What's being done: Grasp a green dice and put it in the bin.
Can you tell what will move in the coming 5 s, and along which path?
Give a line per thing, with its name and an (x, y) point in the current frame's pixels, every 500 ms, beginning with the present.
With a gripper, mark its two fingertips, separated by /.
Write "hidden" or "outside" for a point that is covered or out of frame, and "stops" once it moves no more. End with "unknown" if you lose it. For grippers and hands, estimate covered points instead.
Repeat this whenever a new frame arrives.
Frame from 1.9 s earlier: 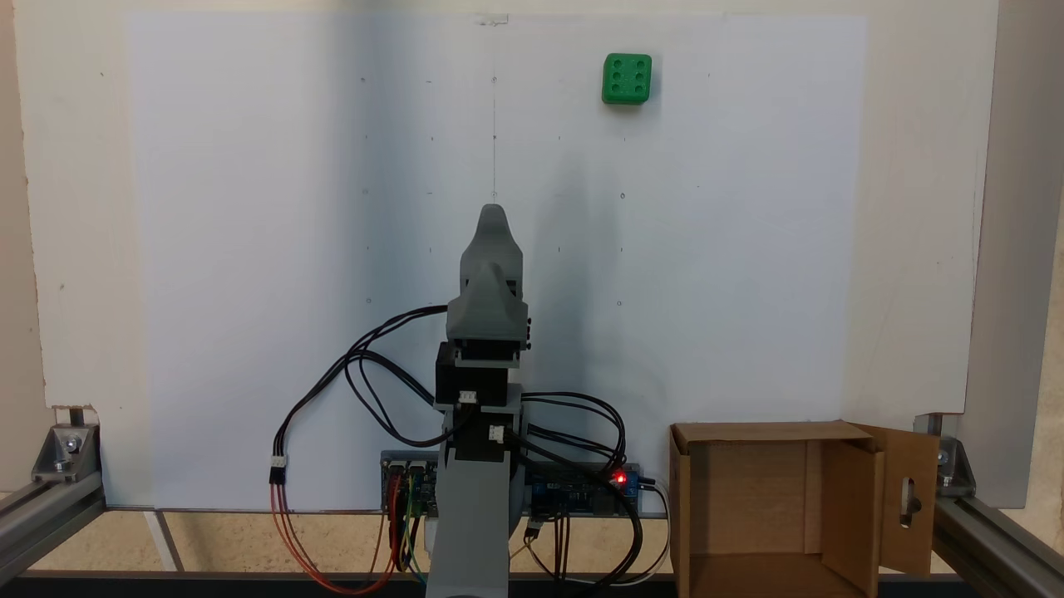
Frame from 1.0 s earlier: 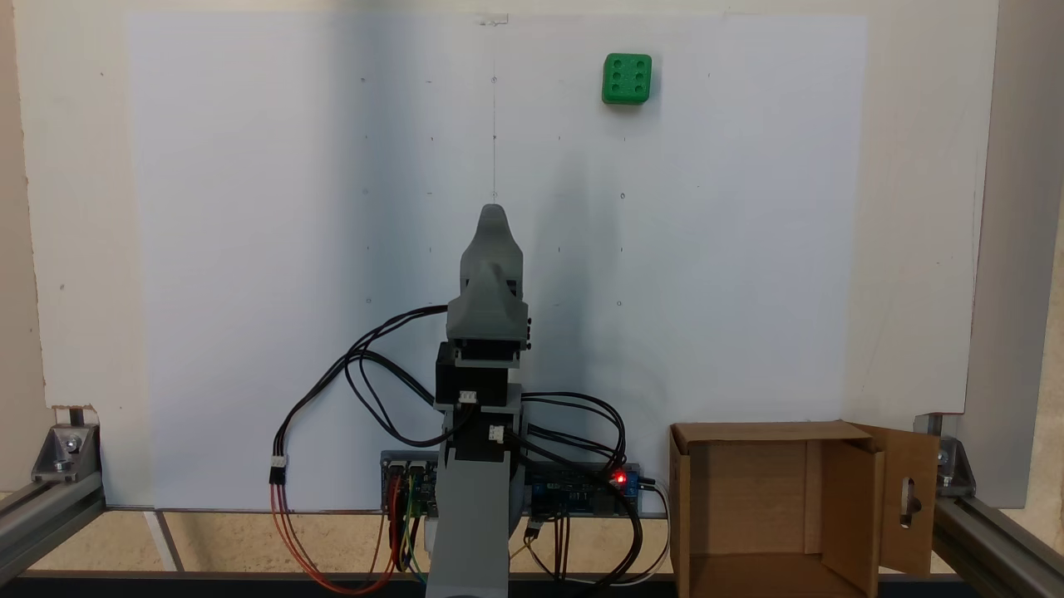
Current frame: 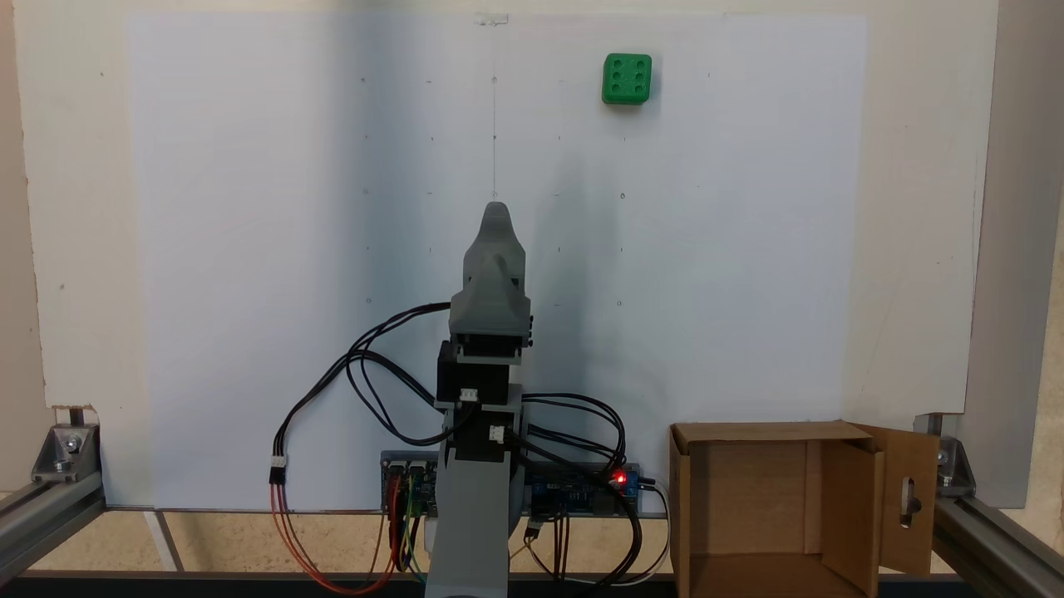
gripper: (473, 329)/(482, 271) (474, 315)/(484, 263) (532, 181)/(533, 187) (598, 144)/(581, 181) (667, 72)/(630, 149) (685, 4)/(657, 93) outside/(667, 68) outside/(646, 63) outside/(636, 59) outside/(637, 64) outside/(642, 52)

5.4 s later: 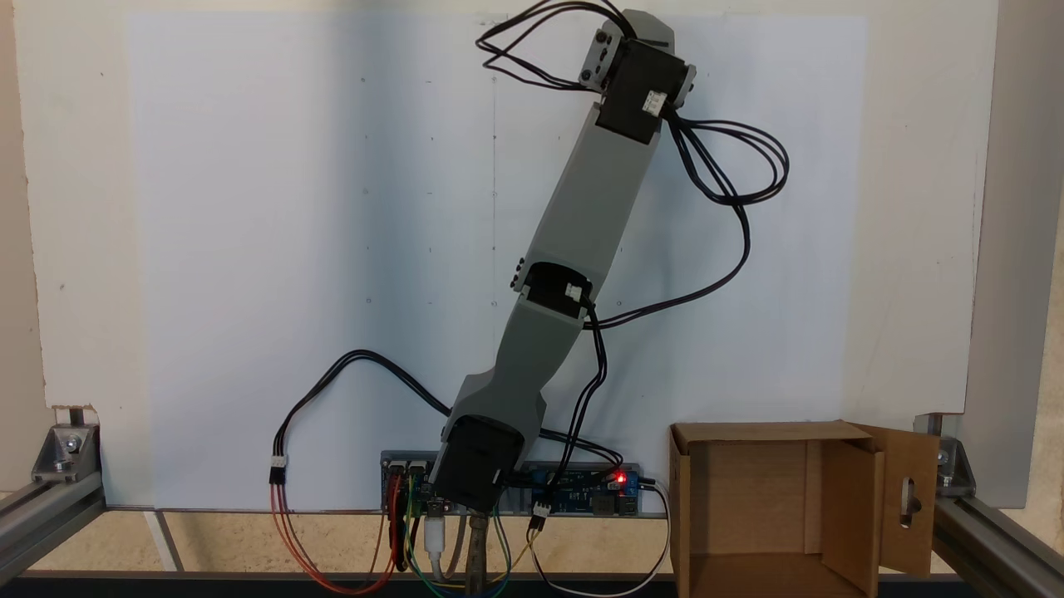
green dice: hidden hidden hidden hidden hidden (647, 130) (739, 329) (779, 534) (773, 536) (767, 539) (765, 540)
gripper: outside/(641, 49) outside/(643, 49) outside/(641, 53) outside/(646, 55) (660, 19)/(654, 52) (679, 10)/(669, 48) (880, 342)/(841, 357) (842, 537)/(806, 537) (845, 517)/(812, 517) (874, 526)/(810, 525) (948, 342)/(864, 350)

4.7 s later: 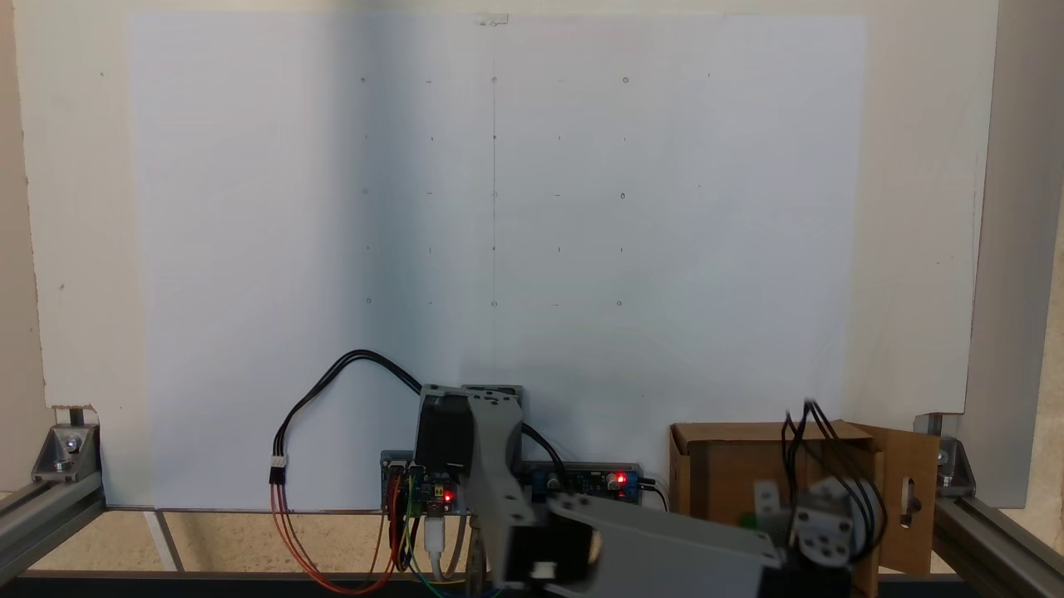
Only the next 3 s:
gripper: (920, 497)/(850, 496) (825, 182)/(762, 219) (517, 130)/(516, 179) (504, 159)/(508, 187) (498, 200)/(505, 202) (486, 283)/(498, 246) (481, 312)/(494, 262)

